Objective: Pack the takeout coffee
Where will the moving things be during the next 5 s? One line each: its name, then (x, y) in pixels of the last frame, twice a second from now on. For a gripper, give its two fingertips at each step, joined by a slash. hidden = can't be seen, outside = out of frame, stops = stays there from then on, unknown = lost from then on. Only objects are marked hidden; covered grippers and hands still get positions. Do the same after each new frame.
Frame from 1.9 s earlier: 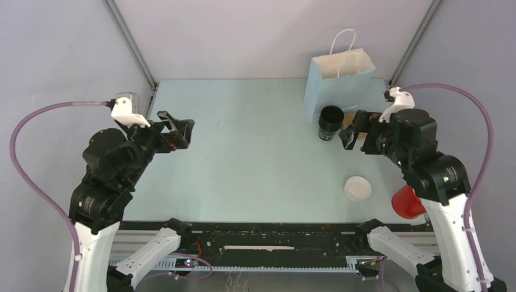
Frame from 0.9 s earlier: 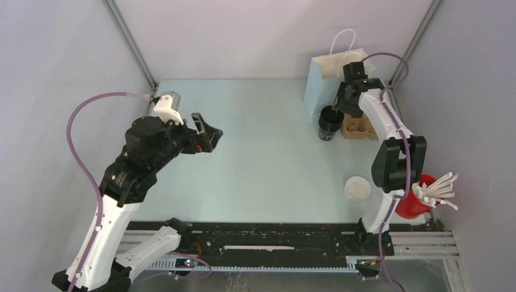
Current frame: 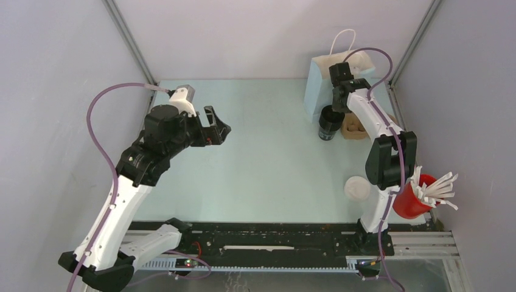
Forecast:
black coffee cup: (330, 122) (328, 118) (329, 115) (330, 113) (332, 111) (334, 107) (334, 105) (331, 106) (330, 110) (329, 119) (329, 119)
robot's right gripper: (342, 111)/(346, 111) (344, 111)/(344, 111) (342, 111)/(342, 111) (343, 104)/(343, 104) (347, 109)/(347, 109) (350, 102)/(350, 102) (351, 98)/(351, 98) (348, 97)/(348, 97) (347, 97)/(347, 97) (339, 102)/(348, 107) (334, 115)/(344, 117)

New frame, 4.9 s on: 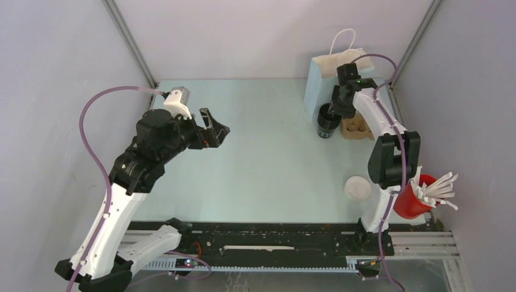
black coffee cup: (329, 119) (329, 119) (329, 119) (329, 119) (329, 119) (329, 119) (329, 119) (332, 115) (335, 109) (299, 135) (279, 164)
robot's left gripper: (206, 129)/(228, 128) (206, 129)/(228, 128) (205, 129)/(228, 128) (206, 130)/(228, 130) (206, 130)/(228, 130) (206, 130)/(229, 130) (206, 130)/(228, 130) (205, 131)/(228, 130) (205, 131)/(227, 131) (202, 134)/(224, 132) (206, 157)/(224, 151)
robot's right gripper: (333, 115)/(344, 117) (339, 114)/(347, 115) (341, 112)/(344, 113) (341, 114)/(343, 114) (341, 113)/(343, 113) (342, 113)/(342, 113) (342, 113)/(342, 113) (344, 110)/(344, 110) (350, 108)/(350, 108) (328, 113)/(328, 113) (288, 171)/(288, 171)

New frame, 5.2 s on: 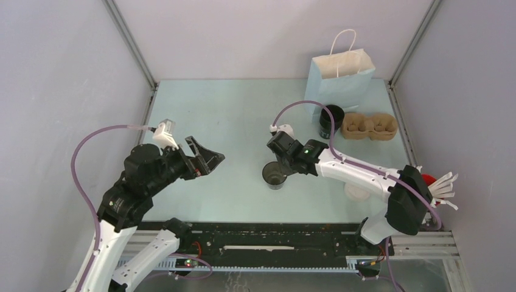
white cup lid: (358, 188) (358, 188) (358, 188) (358, 188) (359, 187) (350, 176) (285, 153) (267, 146) (265, 142) (264, 144) (264, 147)
robot's left gripper: (206, 160)/(224, 155) (205, 163)/(224, 160) (211, 165)/(230, 165) (213, 166)/(233, 167) (213, 166)/(233, 167) (213, 164)/(232, 164) (244, 156)/(253, 148) (255, 153)/(261, 143) (261, 150)/(264, 139) (260, 152)/(263, 141) (260, 155)/(262, 143)
robot's right gripper: (286, 168)/(286, 168) (286, 170)/(299, 167) (344, 177)/(358, 182) (345, 181)/(349, 183) (347, 183)/(347, 183) (348, 170)/(348, 170) (280, 151)/(280, 151) (268, 140)/(268, 140) (266, 138)/(266, 138) (266, 140)/(266, 140) (267, 143)/(267, 143)

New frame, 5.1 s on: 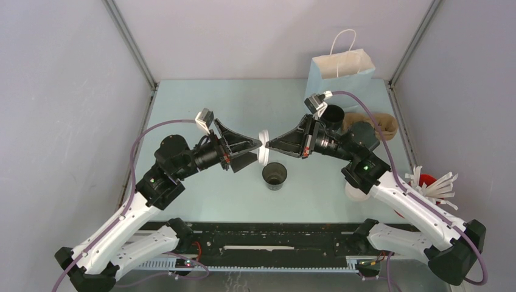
white cup lid: (264, 148) (263, 148) (262, 149) (262, 150) (262, 151) (261, 151) (261, 152) (262, 154) (265, 160) (270, 167) (273, 173)
robot's left gripper: (259, 155)/(261, 143) (259, 156)/(261, 143) (259, 158)/(261, 145) (259, 159)/(262, 146) (258, 158)/(261, 146) (258, 158)/(261, 145) (258, 157)/(260, 146) (251, 156)/(260, 149) (261, 169)/(280, 176) (264, 166)/(282, 175) (265, 166)/(282, 177)
robot's right gripper: (266, 145)/(266, 145) (263, 145)/(263, 145) (264, 146)/(264, 146) (264, 147)/(264, 147) (264, 149)/(264, 149) (263, 149)/(263, 149) (262, 150)/(262, 150) (279, 145)/(283, 148) (326, 157)/(345, 162) (329, 162)/(349, 164) (329, 162)/(350, 164)

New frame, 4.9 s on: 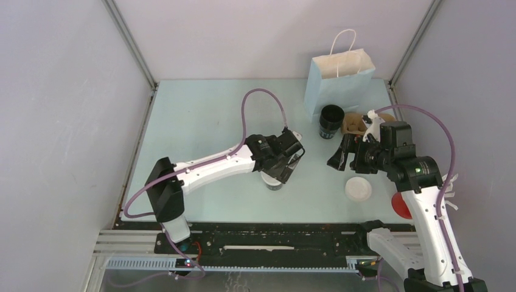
robot's left gripper: (265, 166)/(283, 177) (265, 166)/(283, 177) (267, 165)/(284, 176) (267, 164)/(284, 176) (265, 163)/(283, 175) (265, 163)/(284, 176) (266, 163)/(285, 175) (240, 151)/(261, 149) (252, 160)/(267, 153) (257, 168)/(269, 163) (257, 172)/(269, 168)
robot's right gripper: (329, 162)/(350, 164) (330, 163)/(350, 165) (329, 163)/(350, 165) (327, 163)/(347, 165) (326, 160)/(346, 163) (325, 160)/(345, 162) (325, 160)/(344, 162) (292, 165)/(307, 175) (280, 169)/(291, 184) (277, 171)/(287, 184) (277, 176)/(287, 187)

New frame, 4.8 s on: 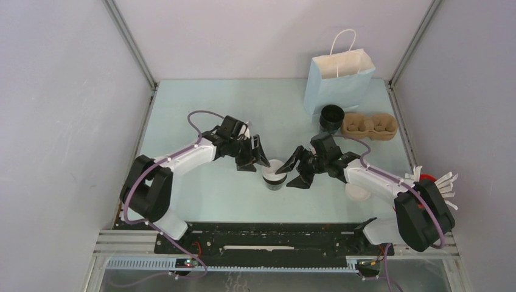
robot's right gripper: (277, 173)/(286, 185) (278, 178)/(285, 186) (278, 179)/(286, 187) (277, 178)/(287, 186) (272, 169)/(290, 169) (271, 179)/(287, 167) stops

